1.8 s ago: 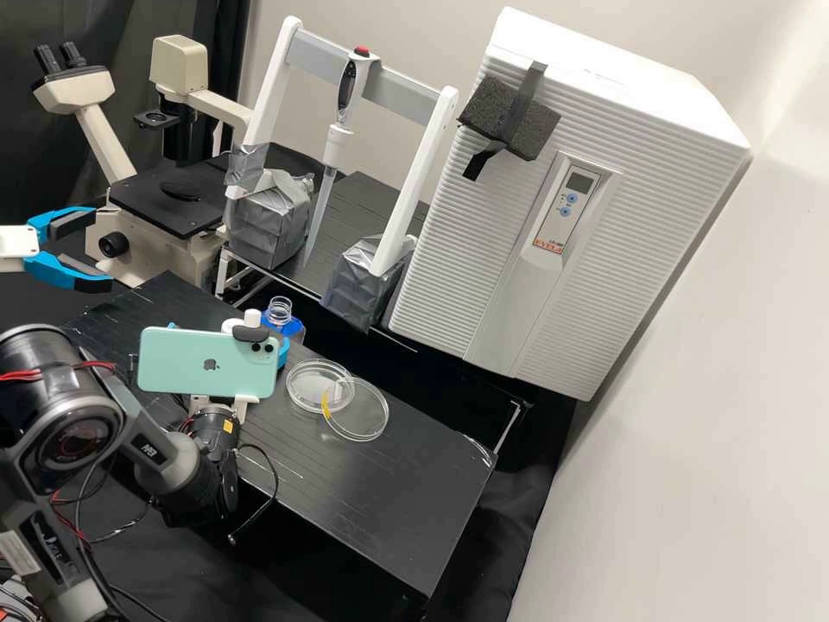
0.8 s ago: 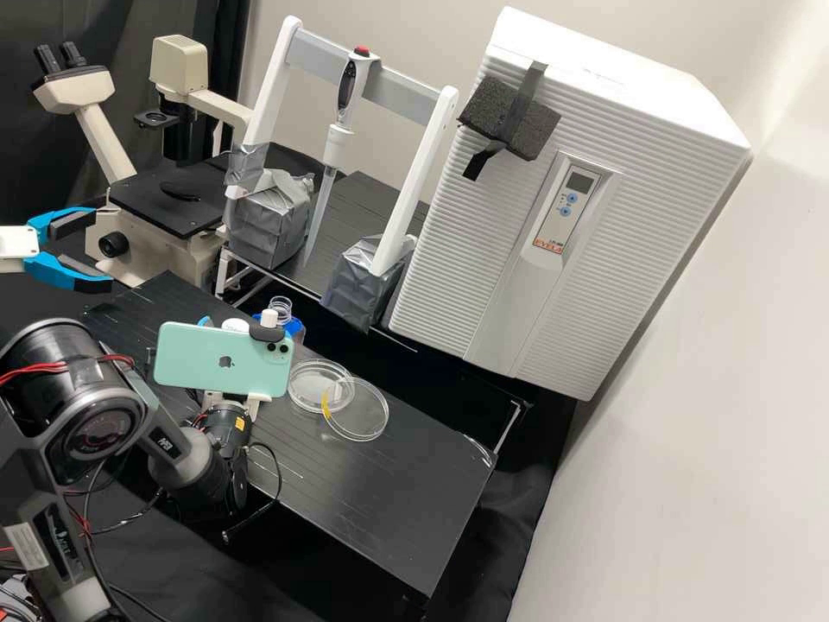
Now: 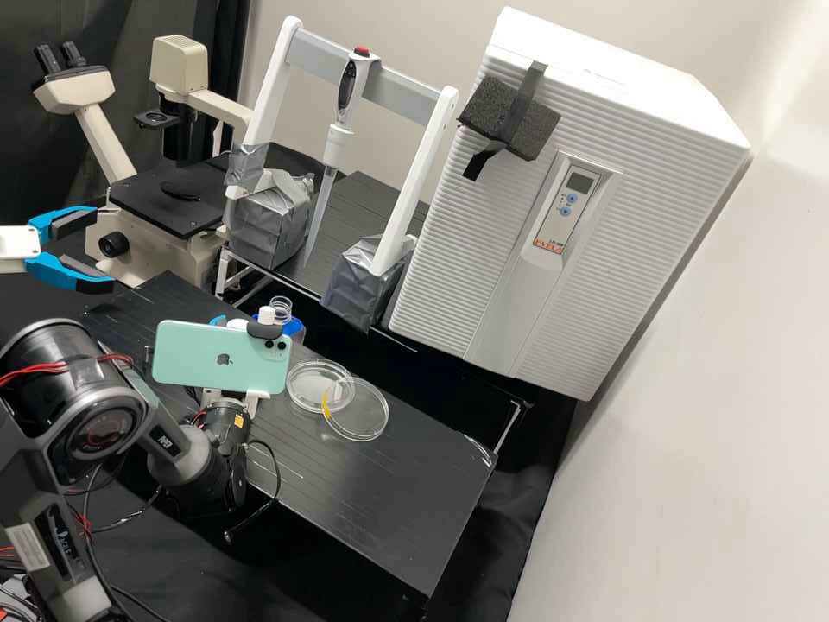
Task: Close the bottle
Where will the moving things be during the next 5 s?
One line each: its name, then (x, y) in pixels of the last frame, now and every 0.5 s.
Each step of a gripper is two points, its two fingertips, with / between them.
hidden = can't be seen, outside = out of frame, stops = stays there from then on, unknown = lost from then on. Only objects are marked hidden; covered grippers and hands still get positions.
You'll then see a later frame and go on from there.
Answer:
white bottle cap: (237, 329) (240, 329) (249, 319) (261, 298) (269, 281) hidden hidden hidden hidden hidden hidden
robot's right gripper: (267, 329)/(233, 323) (267, 328)/(233, 323) (283, 291)/(249, 285) (299, 286)/(267, 281) (303, 288)/(272, 281) (300, 292)/(269, 285) (299, 295)/(268, 288) (298, 291)/(267, 284) (297, 289)/(266, 282) (287, 289)/(255, 282) (289, 285)/(257, 278)

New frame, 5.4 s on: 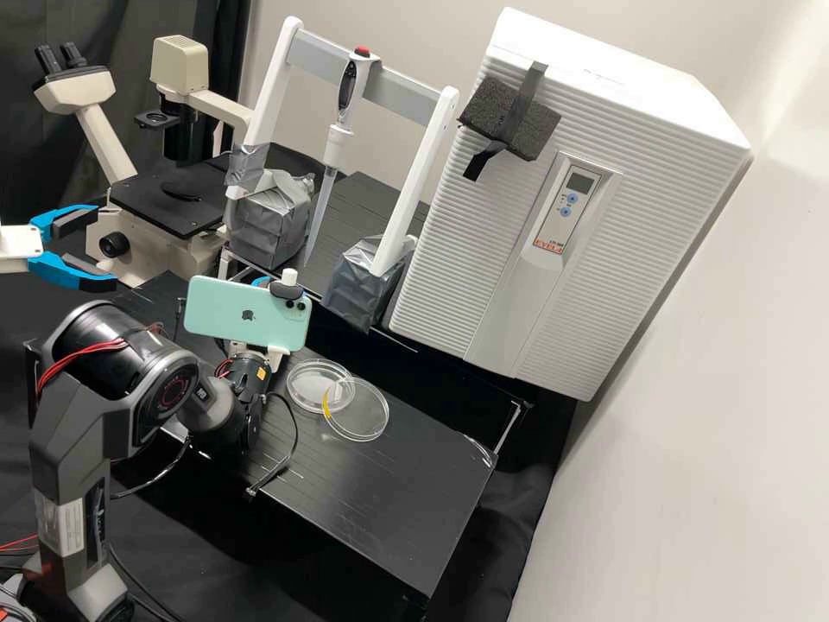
robot's right gripper: (297, 291)/(266, 284) (288, 284)/(257, 278) (287, 289)/(255, 282) (296, 283)/(264, 276) (303, 290)/(273, 283) (300, 295)/(269, 288) (336, 312)/(221, 285) (336, 305)/(221, 278) (328, 292)/(207, 273) (342, 300)/(227, 273) unknown

